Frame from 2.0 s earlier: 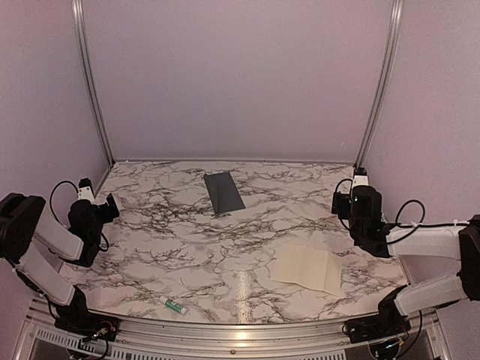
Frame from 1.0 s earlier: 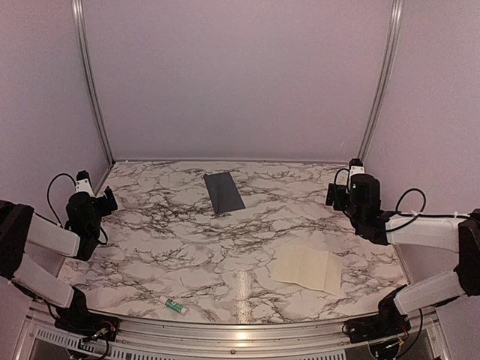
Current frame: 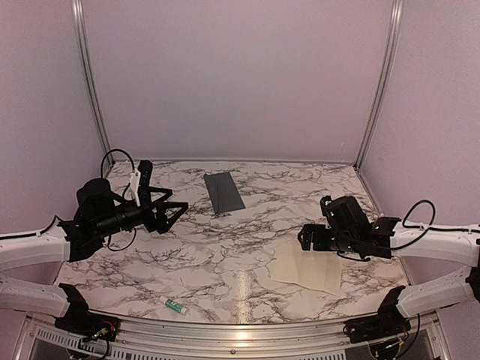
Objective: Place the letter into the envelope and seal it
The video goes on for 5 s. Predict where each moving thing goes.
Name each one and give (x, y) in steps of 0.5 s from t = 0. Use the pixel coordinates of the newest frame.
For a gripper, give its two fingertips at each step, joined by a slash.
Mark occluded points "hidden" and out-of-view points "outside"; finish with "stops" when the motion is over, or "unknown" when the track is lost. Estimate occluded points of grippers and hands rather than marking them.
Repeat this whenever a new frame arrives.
cream paper letter: (307, 268) (307, 268) (307, 268) (307, 268) (307, 268) (308, 264) (304, 258) (289, 249) (266, 250) (245, 253) (246, 257)
robot's left gripper: (171, 192)/(187, 205) (239, 237)/(250, 271) (279, 264)/(282, 293) (292, 265)/(294, 289) (294, 263)/(295, 280) (299, 264)/(300, 271) (295, 264)/(295, 264) (280, 238)/(280, 238) (244, 237)/(244, 237) (220, 240)/(220, 240) (221, 244)/(221, 244)
robot's right gripper: (299, 236)/(326, 237) (310, 243)/(336, 246) (314, 243)/(339, 248) (316, 251)/(341, 256) (317, 253)/(340, 258) (316, 254)/(339, 259) (314, 240)/(338, 245) (317, 215)/(340, 216) (304, 206)/(318, 194) (294, 259)/(286, 220) (266, 264)/(260, 233)

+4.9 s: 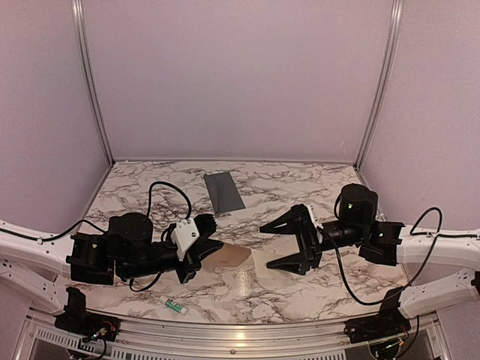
cream paper letter: (246, 258) (245, 251) (246, 246) (248, 248) (248, 230) (249, 214) (243, 234) (243, 236) (246, 235) (250, 233) (251, 235)
robot's left gripper: (221, 244)/(221, 244) (224, 239)/(224, 239) (227, 240)/(227, 240) (225, 239)/(227, 241) (186, 214)/(208, 244) (172, 210)/(184, 235) (207, 226)/(209, 246) (228, 229)/(226, 253) (238, 227)/(238, 243) (246, 228)/(246, 232) (246, 230)/(246, 230)
robot's right gripper: (268, 265)/(261, 233) (260, 264)/(257, 239) (260, 239)/(261, 228) (260, 233)/(260, 233) (262, 223)/(262, 223) (275, 199)/(275, 199) (267, 215)/(267, 215) (259, 221)/(259, 221) (256, 223)/(256, 223) (256, 224)/(256, 224) (261, 231)/(258, 213)

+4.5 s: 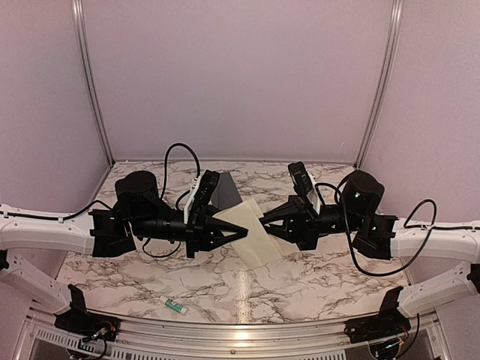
cream paper letter: (250, 233) (251, 235) (252, 238) (256, 237) (267, 224) (281, 213) (292, 213) (292, 215) stops
robot's left gripper: (246, 228)/(246, 232) (246, 230)/(246, 230) (246, 235)/(246, 235) (251, 235)/(251, 235) (243, 214)/(255, 240) (213, 187)/(243, 194) (207, 188)/(228, 191) (209, 188)/(228, 190) (207, 194)/(223, 195) (209, 194)/(218, 195) (205, 199)/(209, 200)
robot's right gripper: (256, 224)/(256, 224) (262, 231)/(259, 212) (261, 234)/(260, 218) (256, 236)/(256, 229) (258, 225)/(258, 225) (284, 210)/(284, 210) (294, 209)/(294, 209) (294, 212)/(294, 212) stops

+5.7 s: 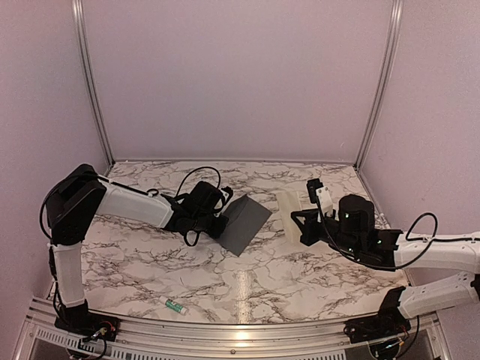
cream paper letter: (291, 218) (284, 225) (277, 230) (271, 239) (267, 244) (269, 242) (270, 243) (271, 245) (272, 240) (284, 228) (286, 227)
dark grey envelope: (241, 224) (247, 247) stops
robot's left gripper: (221, 223)/(221, 223) (223, 238)/(233, 248) (227, 223)/(237, 245) (236, 216)/(237, 232) (246, 220)/(246, 239) (251, 222)/(250, 239) (258, 227)/(258, 227) (258, 232)/(258, 232) (254, 222)/(256, 247) (263, 242)/(264, 255) (275, 248)/(275, 253)
robot's right gripper: (293, 214)/(293, 214) (284, 220)/(284, 220) (280, 230)/(280, 230) (270, 244)/(270, 244) (272, 242)/(272, 242) (274, 238)/(274, 238) (272, 247)/(271, 240) (264, 252)/(264, 252) (267, 245)/(267, 245) (275, 235)/(275, 235) (278, 235)/(278, 235)

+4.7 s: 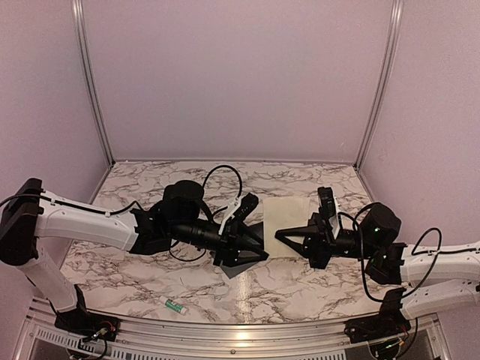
cream paper letter: (286, 227) (286, 227) (286, 229) (284, 234) (282, 240) (280, 240) (279, 244) (281, 246) (281, 244) (281, 240) (288, 230)
robot's left gripper: (266, 247)/(267, 257) (276, 250)/(276, 251) (269, 246)/(274, 253) (253, 224)/(260, 244) (265, 219)/(265, 221) (260, 218)/(262, 223) (253, 218)/(259, 240) (262, 238)/(263, 245) (266, 241)/(266, 241) (266, 239)/(266, 239) (250, 222)/(262, 248)
robot's right gripper: (277, 234)/(277, 234) (279, 236)/(279, 236) (278, 234)/(278, 234) (277, 240)/(277, 240) (277, 248)/(277, 248) (273, 246)/(273, 246) (273, 250)/(273, 250) (274, 254)/(274, 254) (279, 255)/(275, 241) (281, 240)/(281, 239) (288, 226)/(288, 226)

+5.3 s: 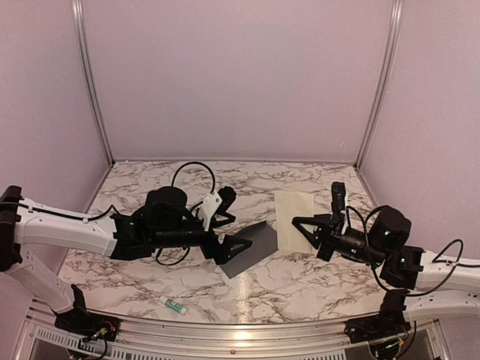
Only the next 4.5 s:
cream paper letter: (295, 223) (301, 219) (298, 224) (297, 225) (287, 233) (275, 230) (271, 232) (266, 235) (260, 239) (256, 244)
dark grey envelope: (247, 248) (247, 248) (247, 248) (247, 247) (249, 223) (260, 242) (263, 255) (261, 259) (258, 262) (256, 264)
robot's left gripper: (234, 220)/(251, 244) (226, 230)/(243, 250) (217, 223)/(235, 243) (227, 233)/(231, 237) (233, 219)/(233, 219) (237, 230)/(237, 230) (241, 246)/(241, 246) (244, 252)/(244, 252) (243, 252)/(243, 252) (244, 257)/(244, 257)
robot's right gripper: (294, 220)/(294, 220) (301, 217)/(301, 217) (298, 221)/(298, 221) (296, 223)/(296, 223) (288, 230)/(288, 230) (274, 231)/(274, 231) (272, 232)/(272, 232) (266, 235)/(266, 235) (260, 237)/(260, 237) (256, 247)/(256, 247)

